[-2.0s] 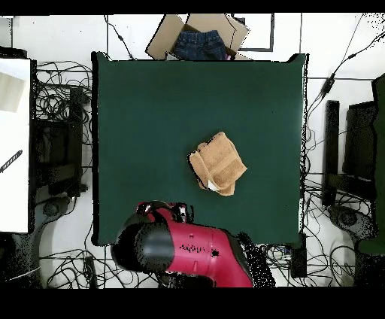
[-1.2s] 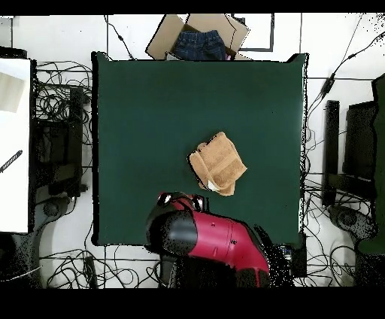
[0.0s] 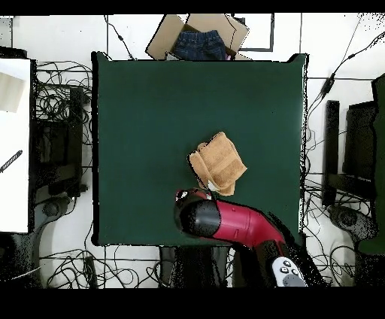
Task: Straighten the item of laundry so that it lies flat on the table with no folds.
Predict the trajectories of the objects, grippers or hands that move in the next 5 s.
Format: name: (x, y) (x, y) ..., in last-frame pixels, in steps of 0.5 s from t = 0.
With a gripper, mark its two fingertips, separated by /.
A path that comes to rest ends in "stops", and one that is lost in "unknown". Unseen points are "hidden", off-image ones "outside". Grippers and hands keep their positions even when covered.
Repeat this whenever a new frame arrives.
gripper: (189, 193)/(202, 194) (193, 190)/(206, 191) (187, 194)/(199, 193) (193, 185)/(205, 184) (199, 169)/(212, 168) (200, 164)/(212, 164) (202, 173)/(213, 172) (198, 177)/(206, 175) (200, 176)/(200, 176) (200, 175)/(200, 175) (206, 174)/(206, 174)

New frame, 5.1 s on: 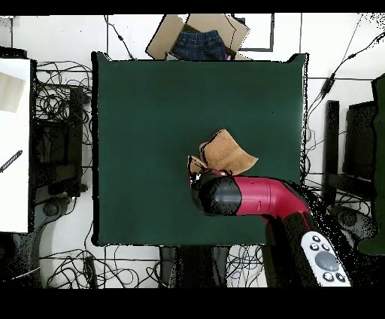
tan towel: (220, 163) (221, 163) (220, 165) (216, 179) (209, 182) (207, 176) (207, 166) (204, 162) (203, 159) (203, 155) (203, 149)
gripper: (209, 174)/(209, 174) (213, 168)/(213, 168) (212, 167)/(212, 167) (212, 186)/(212, 186) (216, 185)/(216, 185) (216, 175)/(216, 175) (214, 163)/(214, 163) (196, 159)/(196, 159) (190, 149)/(190, 149) (193, 139)/(193, 139) (196, 128)/(196, 128)

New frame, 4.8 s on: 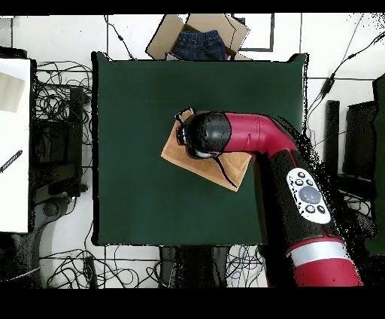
tan towel: (203, 151) (203, 146) (201, 135) stops
gripper: (195, 133)/(195, 133) (195, 121)/(195, 121) (187, 110)/(193, 109) (178, 110)/(192, 108) (175, 108)/(189, 107) (185, 112)/(198, 111) (200, 113)/(214, 112) (188, 117)/(201, 115) (157, 138)/(171, 135) (166, 150)/(179, 150) (179, 160)/(192, 160)

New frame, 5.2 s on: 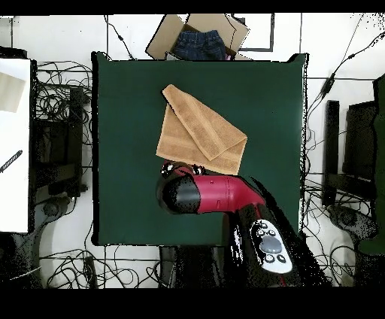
gripper: (177, 164)/(190, 164) (170, 173)/(182, 173) (166, 176)/(178, 176) (174, 174)/(186, 175) (181, 174)/(193, 176) (175, 171)/(187, 172) (173, 169)/(185, 170) (176, 171)/(188, 172) (180, 174)/(191, 176) (178, 178)/(189, 180) (173, 174)/(185, 175)

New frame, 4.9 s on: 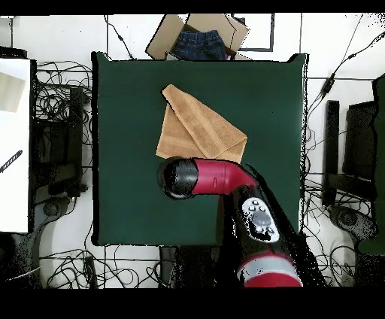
gripper: (175, 174)/(187, 175) (166, 174)/(179, 175) (166, 166)/(180, 167) (172, 173)/(185, 174) (170, 182)/(183, 183) (169, 183)/(181, 184) (172, 165)/(184, 166) (173, 163)/(185, 164) (175, 166)/(186, 167) (175, 161)/(186, 162) (177, 152)/(189, 153)

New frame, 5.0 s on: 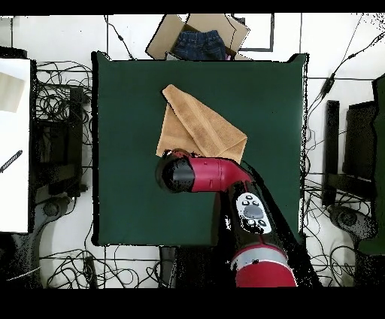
tan towel: (200, 135) (200, 135) (200, 135) (200, 135) (200, 135) (200, 135) (200, 135) (200, 135) (200, 135) (199, 136) (194, 148)
gripper: (177, 152)/(189, 153) (182, 141)/(194, 142) (183, 138)/(195, 139) (182, 139)/(193, 140) (180, 142)/(191, 143) (181, 148)/(192, 149) (182, 147)/(192, 148) (189, 147)/(189, 147) (189, 147)/(189, 147) (188, 149)/(188, 149) (188, 159)/(188, 159)

